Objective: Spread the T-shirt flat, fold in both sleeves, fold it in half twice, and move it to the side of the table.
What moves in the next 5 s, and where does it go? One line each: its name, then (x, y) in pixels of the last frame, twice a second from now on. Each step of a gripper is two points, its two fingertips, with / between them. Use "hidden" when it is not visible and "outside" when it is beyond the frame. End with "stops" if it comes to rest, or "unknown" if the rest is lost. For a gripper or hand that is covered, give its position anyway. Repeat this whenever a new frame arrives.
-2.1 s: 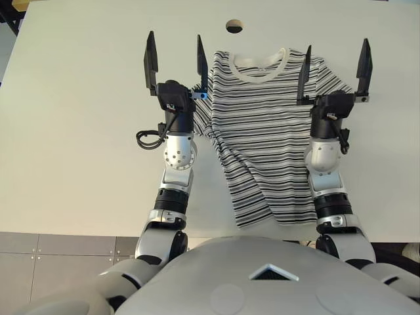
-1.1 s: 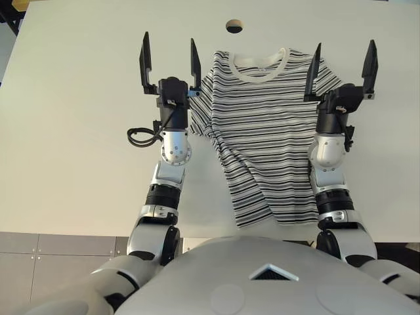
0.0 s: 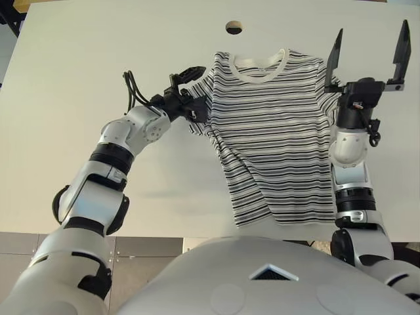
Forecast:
black-and-white striped T-shirt: (269, 133) (252, 129) (251, 129) (251, 129) (250, 130) (243, 135) stops
left gripper: (205, 68)/(205, 97) (163, 71)/(165, 98) (186, 64)/(215, 101) (243, 154)/(241, 177) (242, 179)/(231, 196) (207, 182)/(199, 202) (179, 134)/(185, 162) (141, 62)/(149, 90) (143, 57)/(144, 84) (157, 75)/(154, 100) (168, 81)/(160, 100)
right gripper: (342, 28)/(406, 20) (331, 34)/(396, 20) (325, 36)/(388, 20) (349, 9)/(419, 0) (339, 13)/(412, 0) (330, 21)/(398, 1) (324, 24)/(389, 2) (312, 38)/(371, 14) (313, 48)/(370, 24) (311, 49)/(367, 26) (311, 49)/(367, 26)

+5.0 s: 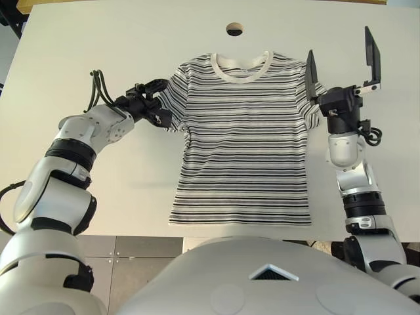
left gripper: (168, 81)/(160, 100) (161, 89)/(158, 98) (178, 81)/(177, 89) (201, 85)/(201, 94) (204, 67)/(207, 82) (193, 40)/(201, 58) (184, 38)/(194, 56) (179, 38)/(190, 56) (181, 43)/(192, 60) (182, 48)/(193, 65) (172, 51)/(183, 68)
right gripper: (311, 49)/(367, 26) (312, 49)/(368, 26) (313, 52)/(368, 30) (325, 57)/(375, 36) (361, 57)/(402, 30) (338, 92)/(350, 63) (330, 95)/(333, 69) (322, 95)/(320, 73) (316, 89)/(314, 74) (310, 84)/(307, 75) (300, 82)/(302, 66)

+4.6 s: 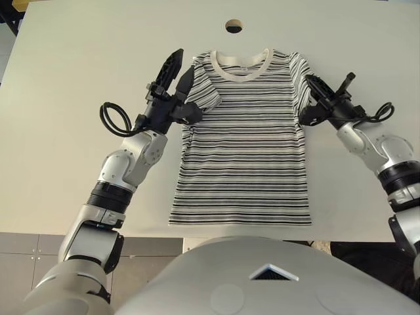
black-and-white striped T-shirt: (243, 140) (242, 140) (241, 141) (241, 141) (241, 141) (242, 140) (242, 140) (242, 136) (241, 115) (241, 94) (242, 95)
left gripper: (182, 49)/(194, 66) (169, 51)/(181, 68) (156, 54)/(168, 71) (157, 107)/(165, 123) (179, 189)/(178, 205) (192, 200)/(188, 213) (193, 205)/(189, 210) (193, 191)/(190, 196) (184, 128)/(183, 132) (175, 61)/(179, 68) (152, 58)/(169, 66)
right gripper: (308, 83)/(306, 75) (298, 82)/(302, 63) (287, 82)/(297, 51) (294, 127)/(304, 91) (310, 204)/(308, 173) (298, 219)/(288, 194) (292, 217)/(285, 207) (292, 197)/(288, 193) (297, 130)/(296, 125) (299, 62)/(306, 53) (289, 73)/(300, 58)

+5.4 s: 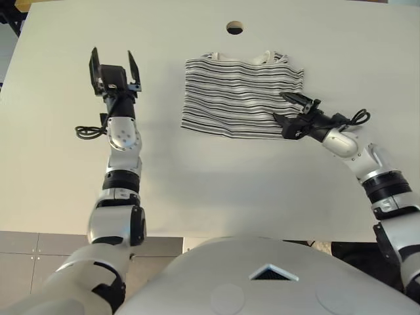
black-and-white striped T-shirt: (242, 96) (239, 130) (223, 144) (223, 136) (260, 113) (259, 114) (259, 115) (259, 115) (259, 115) (258, 122) (250, 125)
left gripper: (95, 47)/(129, 51) (115, 27)/(153, 35) (98, 31)/(136, 36) (109, 27)/(146, 33) (128, 33)/(159, 48) (174, 104)/(179, 123) (205, 132)/(200, 151) (222, 140)/(213, 159) (223, 146)/(217, 155) (218, 154)/(214, 158) (212, 136)/(209, 142)
right gripper: (273, 114)/(280, 94) (252, 168)/(250, 150) (203, 150)/(207, 125) (222, 98)/(225, 77) (295, 97)/(309, 77) (314, 142)/(322, 125) (304, 161)/(302, 142) (289, 164)/(284, 145) (283, 162)/(278, 151) (275, 169)/(271, 163) (277, 150)/(273, 142)

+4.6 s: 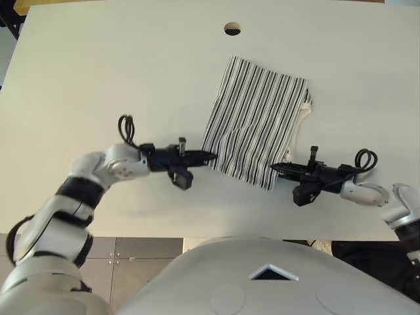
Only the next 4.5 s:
black-and-white striped T-shirt: (258, 123) (248, 126) (244, 125) (245, 119) (246, 109) (298, 97) (387, 97) (405, 110) stops
left gripper: (217, 156)/(213, 159) (211, 132)/(208, 138) (209, 111)/(209, 120) (180, 76)/(192, 89) (141, 62)/(160, 68) (118, 59)/(139, 59) (127, 52)/(148, 52) (143, 43)/(167, 43) (152, 57)/(180, 58) (160, 68)/(191, 70)
right gripper: (274, 171)/(270, 166) (278, 145)/(274, 137) (281, 115)/(279, 103) (272, 85)/(287, 63) (243, 93)/(259, 72) (284, 90)/(300, 75) (387, 78)/(405, 69) (384, 85)/(403, 76) (335, 68)/(362, 62) (295, 54)/(329, 50)

